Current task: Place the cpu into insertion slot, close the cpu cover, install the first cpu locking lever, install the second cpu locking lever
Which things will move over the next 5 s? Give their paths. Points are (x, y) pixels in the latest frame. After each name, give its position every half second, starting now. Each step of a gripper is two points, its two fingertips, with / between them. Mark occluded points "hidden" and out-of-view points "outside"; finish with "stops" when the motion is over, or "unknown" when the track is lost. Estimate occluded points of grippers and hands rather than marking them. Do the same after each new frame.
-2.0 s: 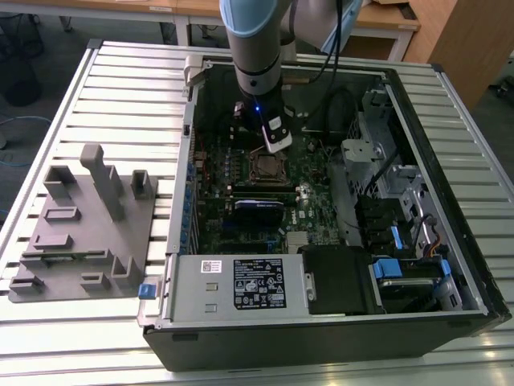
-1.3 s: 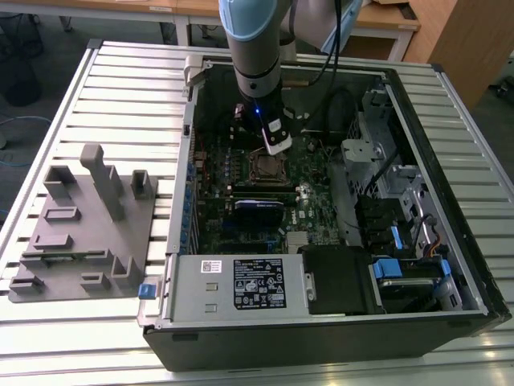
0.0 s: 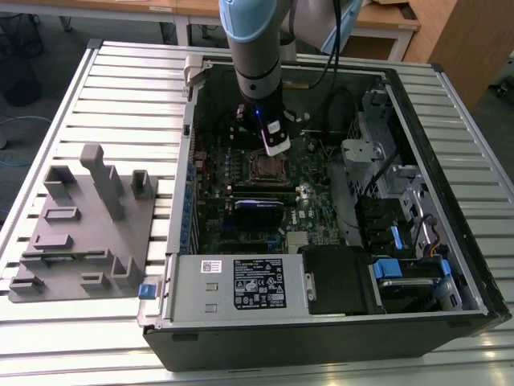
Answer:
black robot gripper: (267, 149)/(271, 148) (267, 149)/(271, 148) (267, 149)/(271, 148) (268, 149)/(271, 148) (269, 149)/(272, 148) (271, 149)/(274, 148) (272, 148)/(275, 148) (272, 147)/(275, 146) (272, 146)/(275, 145) (273, 143)/(276, 142) (273, 140)/(276, 139)

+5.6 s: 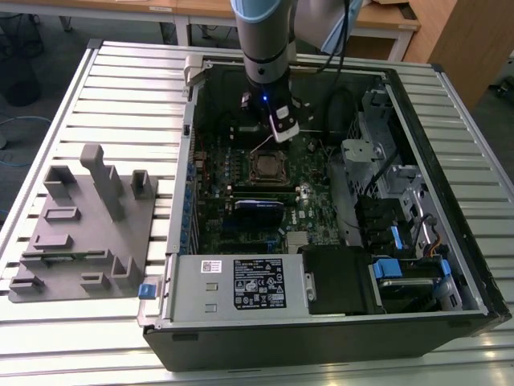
black robot gripper: (273, 136)/(276, 135) (273, 132)/(276, 132) (273, 128)/(277, 127) (274, 124)/(277, 123) (272, 127)/(276, 126) (271, 130)/(274, 129) (269, 132)/(273, 132) (268, 135)/(271, 135) (267, 139)/(271, 139) (267, 144)/(271, 143) (268, 147)/(271, 146)

